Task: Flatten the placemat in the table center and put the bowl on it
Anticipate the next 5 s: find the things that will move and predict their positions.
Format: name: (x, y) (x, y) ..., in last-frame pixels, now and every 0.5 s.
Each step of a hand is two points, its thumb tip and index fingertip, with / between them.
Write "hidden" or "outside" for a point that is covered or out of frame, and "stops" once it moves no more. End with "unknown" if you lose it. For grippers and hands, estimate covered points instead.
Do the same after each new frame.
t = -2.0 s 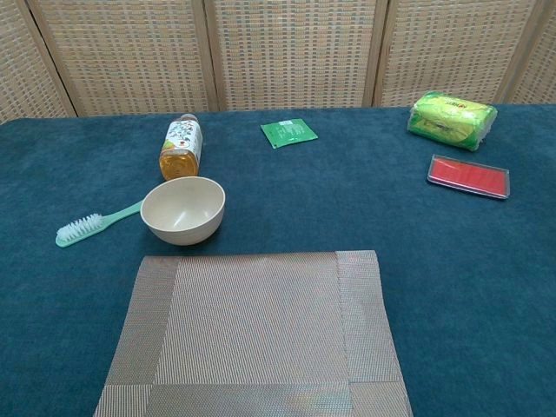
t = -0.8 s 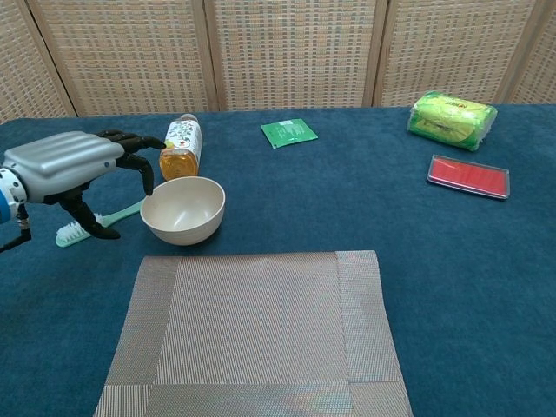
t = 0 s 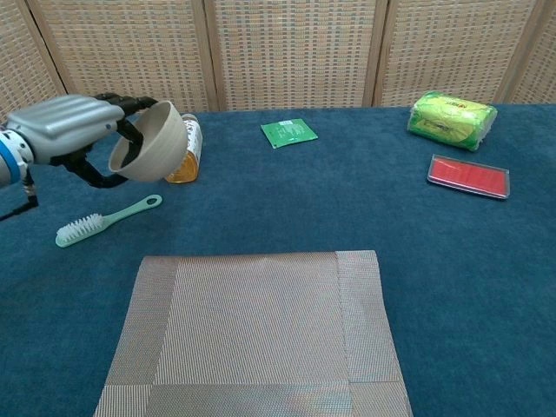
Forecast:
beige bowl: (150, 142) (48, 146) (47, 172) (55, 183) stops
brown woven placemat: (256, 339) (256, 339) (256, 339) (256, 339) (256, 339) (256, 339) (256, 339) (257, 338) (261, 337) (264, 336) (266, 334)
left robot hand: (126, 177)/(123, 166) (28, 179)/(22, 168) (22, 189)/(32, 147) (34, 228)/(69, 158) (64, 338)/(110, 291) (64, 403)/(120, 381) (65, 415)/(119, 403) (87, 415)/(129, 406) (106, 415)/(134, 413) (123, 412)/(139, 414) (136, 398)/(144, 406)

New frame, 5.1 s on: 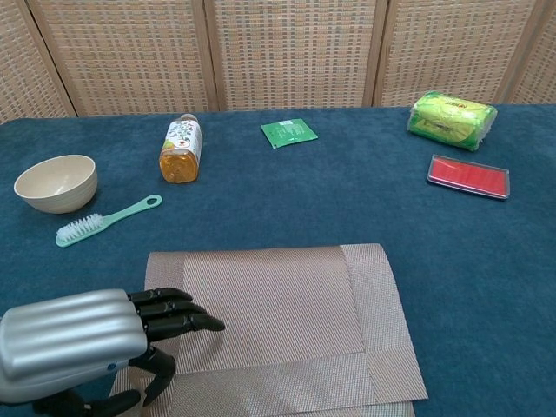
brown woven placemat: (267, 334) (259, 331) (265, 280) (262, 280) (261, 295) stops
left robot hand: (139, 395)/(145, 404) (201, 222)/(208, 221) (192, 143)/(197, 137) (172, 133)/(174, 97) (95, 150)/(107, 70) (0, 174)/(27, 96) outside outside outside outside outside
right robot hand: outside outside outside outside outside outside (496, 394)/(396, 335) (410, 415)/(330, 398) (376, 415)/(310, 401) (362, 415)/(301, 401) (358, 415)/(300, 398)

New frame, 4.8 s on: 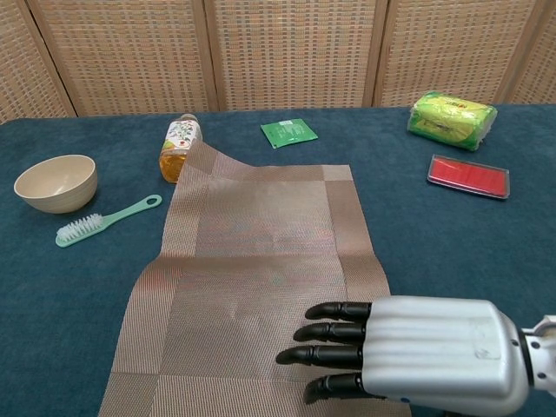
brown woven placemat: (259, 295) (255, 293) (248, 281) (264, 292) (325, 291) (376, 267) (394, 239) (390, 240) stops
left robot hand: outside outside outside outside outside outside outside outside (0, 188)/(48, 73) (123, 209)/(189, 121) (177, 229)/(241, 176)
right robot hand: (365, 415)/(307, 402) (345, 410)/(285, 389) (324, 374)/(289, 378) (343, 369)/(335, 375) (453, 308)/(442, 313) (484, 205)/(471, 207) (477, 154)/(463, 154) (523, 109)/(436, 71) (550, 170)/(479, 58) outside outside

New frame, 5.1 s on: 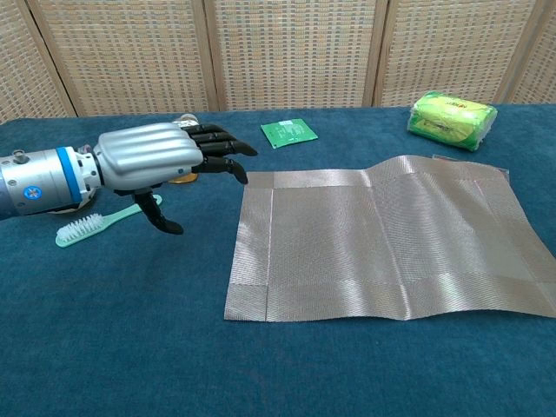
brown woven placemat: (389, 241) (389, 241) (389, 241) (400, 239) (403, 238) (404, 239) (397, 247) (356, 272) (304, 288) (263, 296) (248, 297)
left robot hand: (182, 232)/(246, 183) (221, 252)/(277, 214) (239, 255)/(286, 225) (257, 240)/(286, 228) (261, 239)/(276, 234) (262, 241)/(266, 239) (252, 252)/(256, 250) (195, 281)/(200, 281) (133, 295)/(140, 295) (89, 301)/(96, 300) (69, 306)/(97, 293)

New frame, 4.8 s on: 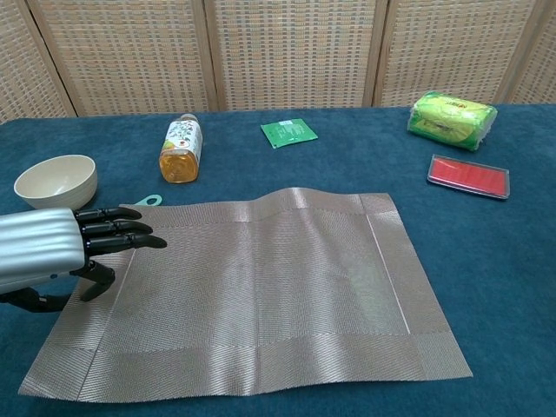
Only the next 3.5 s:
beige bowl: (56, 183) (56, 183) (56, 183) (56, 183) (56, 176) (75, 134) (189, 209) (229, 287)
left robot hand: (76, 301)/(83, 300) (60, 315)/(120, 284) (31, 230)/(90, 166) (17, 209)/(50, 169) (30, 202)/(35, 188) (52, 165)/(51, 156) (149, 235)/(151, 230) (179, 304)/(184, 302)

